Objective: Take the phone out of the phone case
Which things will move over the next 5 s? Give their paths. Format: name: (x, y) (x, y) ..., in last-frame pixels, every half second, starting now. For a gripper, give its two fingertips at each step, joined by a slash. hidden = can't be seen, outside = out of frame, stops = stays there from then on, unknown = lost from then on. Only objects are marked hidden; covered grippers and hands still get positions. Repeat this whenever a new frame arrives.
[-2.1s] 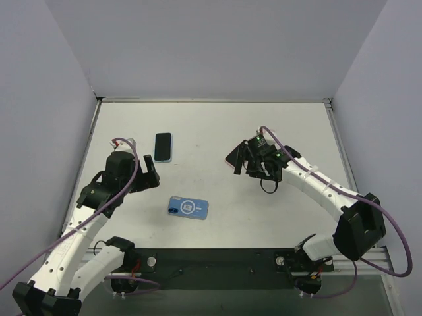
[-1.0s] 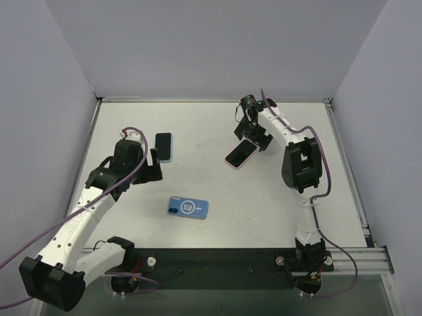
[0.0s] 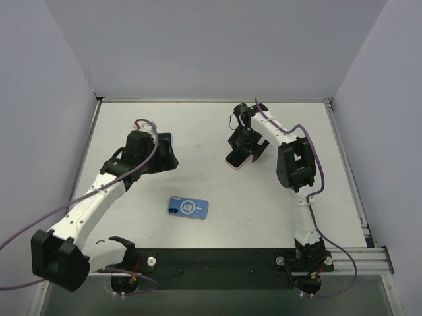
teal phone: (241, 154) (241, 154) (241, 154) (241, 154) (241, 154) (246, 157) (257, 164) (261, 167) (243, 171) (228, 175) (224, 177)
pink phone case: (241, 154) (241, 154) (241, 154) (241, 154) (241, 154) (246, 157) (257, 165) (261, 167) (243, 171) (228, 175) (224, 177)
robot's left gripper: (157, 166)/(177, 162) (175, 164)/(194, 161) (174, 162)/(194, 159) (174, 161)/(193, 158) (176, 162)/(195, 159) (183, 163)/(203, 161) (200, 168)/(219, 168) (196, 165)/(216, 164) (192, 162)/(209, 156) (209, 180)/(221, 170) (217, 179)/(224, 171)
robot's right gripper: (235, 150)/(253, 161) (235, 151)/(253, 161) (236, 149)/(256, 159) (239, 144)/(259, 151) (236, 144)/(257, 147) (243, 152)/(264, 154) (250, 167)/(272, 171) (252, 177)/(268, 179) (244, 176)/(260, 177) (226, 187)/(242, 187) (219, 191)/(236, 190)

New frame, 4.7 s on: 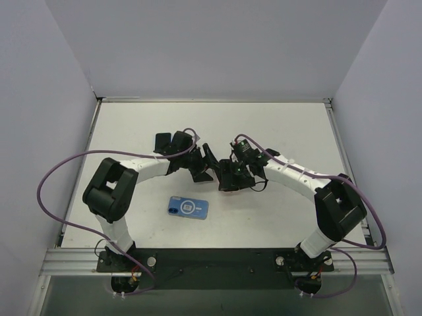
teal phone: (225, 176) (223, 177) (222, 177) (219, 163) (217, 148) (215, 145) (215, 145) (215, 145) (215, 145) (207, 120) (199, 101)
pink phone case: (225, 176) (223, 177) (222, 177) (219, 163) (217, 148) (215, 146) (215, 145) (215, 145) (215, 145) (207, 120) (199, 101)
robot's left gripper: (213, 179)/(224, 169) (218, 177)/(223, 173) (219, 175)/(220, 173) (214, 151)/(215, 150) (215, 146)/(215, 144) (214, 142)/(214, 137) (216, 139)/(216, 138) (218, 141)/(218, 140) (218, 141)/(218, 140) (210, 116)/(209, 115) (202, 93)/(201, 92)
robot's right gripper: (221, 189)/(238, 188) (218, 190)/(234, 190) (216, 183)/(238, 184) (228, 162)/(240, 170) (223, 155)/(224, 157) (220, 149)/(221, 151) (218, 148)/(219, 151) (225, 151)/(225, 155) (227, 151)/(226, 153) (221, 126)/(220, 129) (219, 100)/(217, 103)

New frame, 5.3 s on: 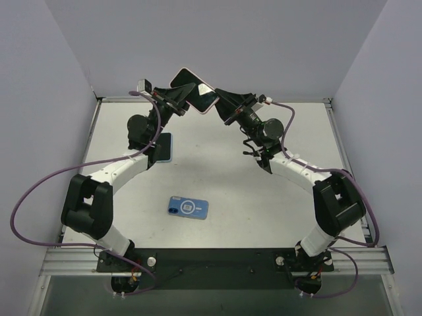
teal phone: (194, 90) (188, 81) (188, 81) (194, 86) (200, 91) (210, 102) (227, 118) (248, 145) (244, 168) (243, 171) (241, 174)
pink phone case: (194, 91) (188, 81) (188, 81) (194, 86) (200, 91) (210, 102) (227, 119) (249, 145) (246, 168) (245, 171) (243, 174)
robot's left gripper: (196, 85)/(195, 83) (186, 71)/(185, 69) (192, 76)/(191, 75) (200, 78)/(199, 77) (202, 85)/(202, 84) (205, 84)/(205, 82) (231, 130)/(236, 120) (230, 145)/(236, 135) (218, 148)/(224, 137) (215, 152)/(221, 142) (219, 167)/(227, 158)
robot's right gripper: (215, 90)/(212, 93) (207, 73)/(203, 76) (213, 86)/(210, 88) (216, 93)/(214, 96) (209, 99)/(208, 103) (207, 100)/(206, 101) (233, 128)/(234, 130) (259, 150)/(261, 152) (249, 176)/(251, 176) (244, 185)/(248, 185) (243, 186)/(247, 186)

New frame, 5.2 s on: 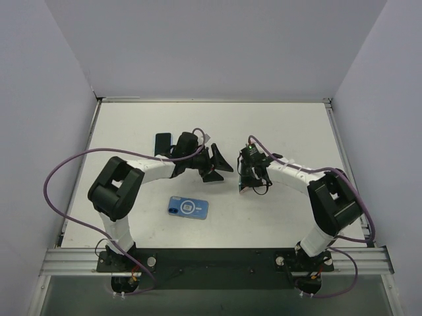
teal phone: (241, 176) (240, 174) (239, 173) (238, 173) (237, 176) (237, 180) (237, 181) (236, 180) (231, 179) (229, 177) (224, 159)
pink phone case: (243, 176) (242, 175) (241, 173) (240, 174) (239, 177) (239, 180) (240, 180) (240, 180) (237, 180) (237, 179) (262, 158)
robot's left gripper: (223, 178)/(233, 170) (222, 177)/(232, 169) (223, 179)/(233, 171) (229, 173)/(239, 167) (216, 181)/(225, 174) (197, 182)/(206, 174) (203, 186)/(212, 179) (221, 188)/(231, 185) (222, 186)/(233, 186) (223, 186)/(224, 186) (222, 178)/(223, 178)
robot's right gripper: (242, 186)/(246, 187) (243, 187)/(245, 187) (239, 184)/(241, 184) (238, 184)/(240, 184) (243, 188)/(246, 188) (244, 190)/(246, 189) (242, 191)/(244, 190) (239, 192)/(241, 192) (232, 193)/(234, 194) (233, 194)/(236, 194) (248, 179)/(250, 179)

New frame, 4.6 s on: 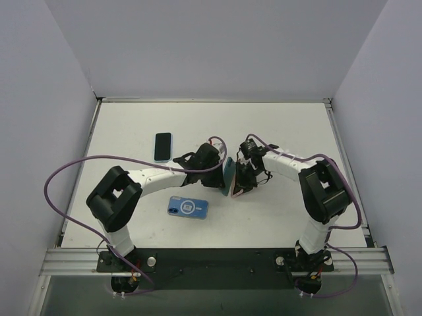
teal phone: (228, 176) (223, 153) (224, 141) (228, 134) (227, 135) stops
pink phone case: (237, 178) (270, 150) (294, 153) (312, 171) (313, 173) stops
robot's left gripper: (223, 186)/(224, 186) (219, 169)/(220, 169) (223, 141)/(224, 141) (225, 142)/(225, 141) (225, 142)/(225, 142) (208, 144)/(221, 136) (177, 148)/(193, 141) (145, 170)/(162, 161) (145, 177)/(162, 167) (144, 178)/(161, 167) (146, 180)/(158, 166)
robot's right gripper: (235, 193)/(237, 194) (258, 167)/(260, 168) (286, 166)/(287, 167) (301, 162)/(305, 177) (292, 179)/(299, 198) (281, 168)/(295, 184) (217, 179)/(235, 175) (193, 209)/(206, 192) (192, 219)/(200, 199) (188, 220)/(196, 199) (187, 212)/(198, 200)

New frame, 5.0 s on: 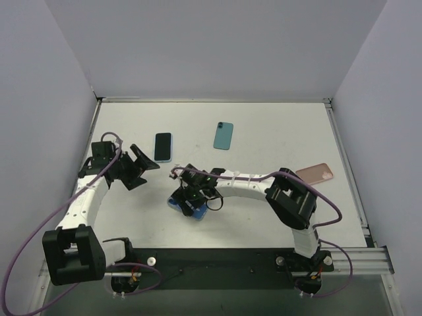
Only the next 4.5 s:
blue phone in clear case: (187, 206) (193, 195) (190, 196) (190, 191) (189, 185) hidden hidden hidden hidden (214, 157)
robot's left gripper: (147, 180)/(159, 166) (168, 197)/(176, 182) (179, 192)/(185, 182) (186, 186)/(187, 185) (182, 179)/(183, 177) (179, 178)/(180, 176) (179, 179)/(180, 177) (177, 184)/(192, 170) (181, 169)/(194, 157) (193, 165)/(200, 153)
robot's right gripper: (187, 211)/(198, 200) (189, 199)/(203, 195) (185, 200)/(198, 197) (184, 196)/(198, 194) (188, 190)/(210, 180) (181, 200)/(199, 186) (187, 194)/(193, 189) (194, 190)/(197, 188) (219, 175)/(222, 175) (216, 164)/(217, 165)

